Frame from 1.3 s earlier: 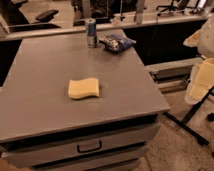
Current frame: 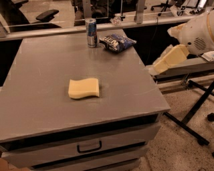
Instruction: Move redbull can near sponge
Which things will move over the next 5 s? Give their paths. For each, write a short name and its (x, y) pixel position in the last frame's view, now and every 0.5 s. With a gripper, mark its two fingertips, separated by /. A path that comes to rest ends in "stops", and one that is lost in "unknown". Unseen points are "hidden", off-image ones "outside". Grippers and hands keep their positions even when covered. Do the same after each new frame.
robot gripper: (151, 72)/(168, 31) (142, 66)/(162, 28) (133, 60)/(156, 24) (123, 50)/(149, 18) (113, 41)/(143, 11) (105, 40)/(132, 13) (99, 38)/(123, 14) (91, 36)/(114, 14) (85, 37)/(105, 17) (81, 36)/(94, 21) (83, 33)/(90, 24)

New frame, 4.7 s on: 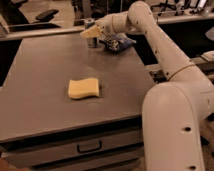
blue and silver redbull can: (91, 33) (91, 33) (95, 32) (99, 37) (102, 48) (104, 54) (104, 58) (102, 62) (101, 66) stops
robot gripper: (81, 35)/(90, 23) (84, 32)/(89, 25) (89, 29)/(93, 23) (93, 34)/(97, 28) (95, 45)/(99, 38) (97, 52)/(101, 44) (97, 57)/(101, 49) (96, 62)/(100, 53) (93, 68)/(99, 56) (94, 79)/(111, 50) (99, 85)/(127, 52)

